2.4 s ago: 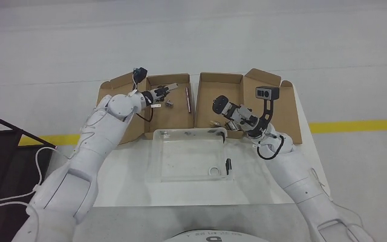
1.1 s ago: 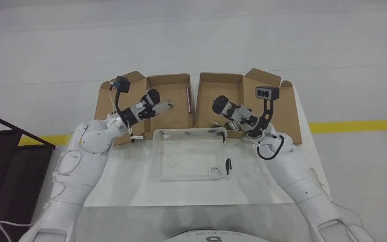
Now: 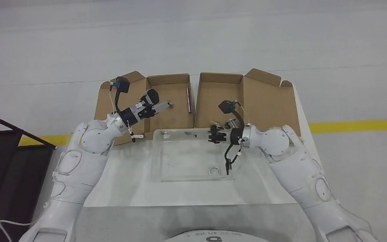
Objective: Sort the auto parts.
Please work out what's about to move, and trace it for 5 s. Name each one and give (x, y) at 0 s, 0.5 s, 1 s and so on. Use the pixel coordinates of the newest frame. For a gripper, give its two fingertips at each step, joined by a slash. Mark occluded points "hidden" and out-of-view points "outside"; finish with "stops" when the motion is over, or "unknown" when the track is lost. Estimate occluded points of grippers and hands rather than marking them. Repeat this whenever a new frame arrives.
right gripper: (209, 138)/(209, 134) (201, 147)/(202, 144) (193, 156)/(194, 154) (200, 161)/(200, 158) (206, 166)/(205, 162) (213, 172)/(210, 167) (217, 174)/(213, 169) (216, 172)/(212, 168) (220, 174)/(217, 169) (221, 171)/(217, 167) (219, 167)/(215, 163)

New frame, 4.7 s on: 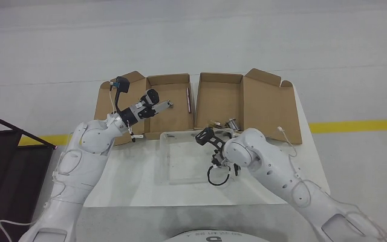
white plastic ring: hidden (227, 170) (227, 170) (227, 170) (227, 170) hidden (212, 143) (217, 139) (207, 131) (218, 135) (217, 130)
right gripper: (220, 169)/(216, 165) (218, 166)/(214, 161) (217, 165)/(213, 160) (216, 166)/(212, 161) (218, 168)/(214, 163) (223, 171)/(218, 167) (210, 143)/(208, 139) (215, 139)/(213, 134) (203, 123)/(205, 128) (215, 123)/(217, 129) (213, 119)/(216, 125)

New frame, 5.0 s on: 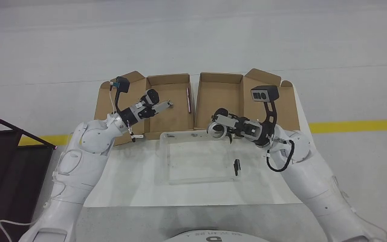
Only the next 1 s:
white plastic ring: (217, 130) (213, 116) (238, 95)
right gripper: (213, 119)/(216, 125) (212, 106)/(214, 111) (241, 85)/(241, 91)

